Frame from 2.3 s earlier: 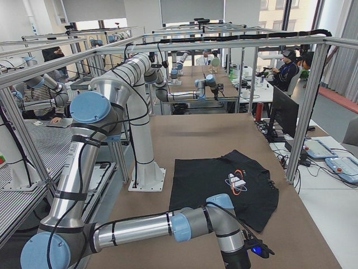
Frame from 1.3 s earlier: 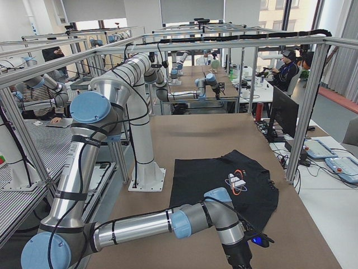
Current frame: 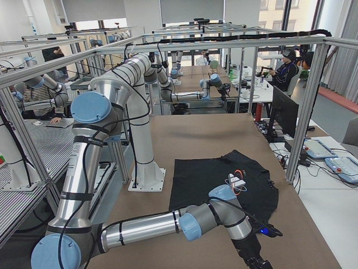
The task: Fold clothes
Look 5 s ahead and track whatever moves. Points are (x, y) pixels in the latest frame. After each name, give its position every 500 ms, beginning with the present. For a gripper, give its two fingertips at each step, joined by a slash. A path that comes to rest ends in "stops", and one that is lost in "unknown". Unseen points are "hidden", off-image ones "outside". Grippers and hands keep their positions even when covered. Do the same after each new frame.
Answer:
left gripper: (224, 105)/(226, 104) (231, 116)/(233, 115) (238, 127)/(240, 125) (242, 137)/(243, 136) (239, 148)/(239, 146) (237, 151)/(237, 149) (236, 150)/(236, 149) (235, 149)/(235, 149) (236, 146)/(237, 146) (237, 151)/(238, 150) (237, 157)/(238, 156)
right gripper: outside outside outside (275, 239)/(275, 235) (271, 235)/(271, 231) stops

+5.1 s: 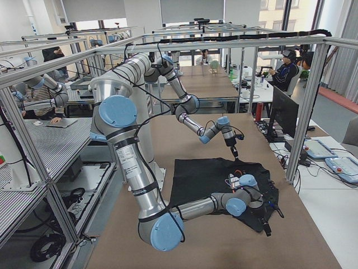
left gripper: (237, 159)/(238, 158) (238, 162)/(239, 161) (239, 166)/(240, 164) (239, 166)/(240, 164) (239, 166)/(240, 164) (240, 166)/(240, 164) (240, 166)/(240, 164) (240, 162)/(241, 160) (240, 157)/(241, 155) stops
right gripper: (269, 237)/(269, 233) (268, 236)/(268, 232) (267, 235)/(267, 231) (265, 235)/(265, 231) (263, 235)/(263, 231) (262, 233)/(261, 231) (260, 232)/(260, 230) (259, 217)/(259, 216) (257, 199)/(258, 198) (251, 190)/(251, 189) (243, 183)/(244, 182)

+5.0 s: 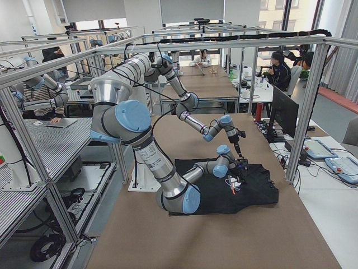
left gripper: (241, 158)/(241, 156) (238, 156)/(239, 154) (235, 154)/(235, 152) (215, 155)/(216, 153) (195, 157)/(197, 155) (180, 158)/(182, 156) (179, 158)/(180, 157) (178, 159)/(179, 157) stops
right gripper: (243, 183)/(244, 182) (239, 184)/(241, 183) (233, 186)/(236, 184) (210, 191)/(213, 189) (187, 197)/(190, 194) (169, 201)/(172, 198) (169, 202)/(172, 199) (169, 202)/(172, 199) (168, 203)/(172, 201) (168, 208)/(171, 205) (168, 213)/(171, 210)

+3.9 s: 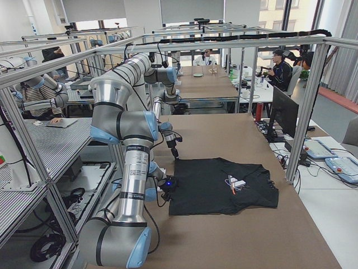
black printed T-shirt: (222, 187) (222, 187) (222, 187) (222, 187) (222, 187) (222, 187) (223, 184) (222, 182) (213, 183) (205, 183) (199, 183)
left gripper: (177, 160)/(178, 158) (177, 159)/(178, 158) (176, 158)/(178, 157) (176, 157)/(177, 157) (176, 157)/(177, 157) (176, 157)/(177, 157) (181, 149)/(182, 148) (184, 141)/(186, 140) (183, 137)/(184, 137) (181, 133)/(182, 133) (183, 131)/(184, 131)
right gripper: (168, 203)/(172, 200) (168, 208)/(171, 205) (168, 212)/(171, 209) (168, 216)/(171, 213) (169, 215)/(171, 213) (169, 215)/(171, 214) (174, 203)/(175, 202) (177, 191)/(178, 190) (175, 189)/(176, 188) (172, 187)/(173, 186) (174, 186)/(175, 185)

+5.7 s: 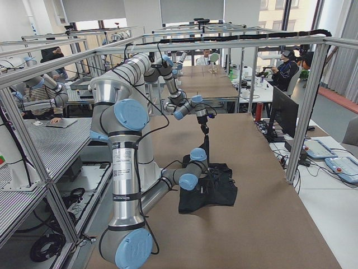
left gripper: (206, 135)/(208, 134) (215, 140)/(216, 139) (219, 142)/(221, 141) (223, 144)/(224, 142) (226, 145)/(227, 144) (219, 148)/(220, 147) (208, 152)/(209, 150) (199, 155)/(200, 153) (193, 157)/(194, 155) (192, 157)/(193, 156) (198, 154)/(199, 153)
right gripper: (202, 193)/(203, 192) (210, 194)/(211, 193) (216, 198)/(217, 197) (221, 203)/(222, 201) (227, 208)/(228, 205) stops

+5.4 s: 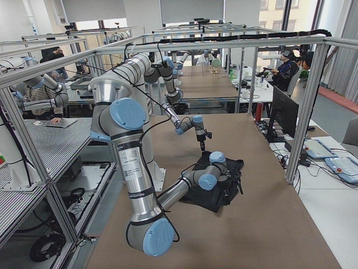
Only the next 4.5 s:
black printed T-shirt: (212, 180) (226, 179) (236, 179) stops
left gripper: (203, 152)/(204, 151) (230, 152)/(231, 151) (250, 156)/(251, 155) (258, 156)/(259, 154) (257, 153)/(258, 151) (256, 149)/(258, 148) (256, 148)/(257, 146) stops
right gripper: (227, 205)/(228, 202) (228, 205)/(229, 202) (228, 206)/(229, 202) (225, 201)/(226, 198) (220, 193)/(222, 191) (215, 186)/(218, 184) (211, 183)/(214, 181) (208, 184)/(211, 182) (206, 186)/(209, 183) (204, 187)/(208, 185)

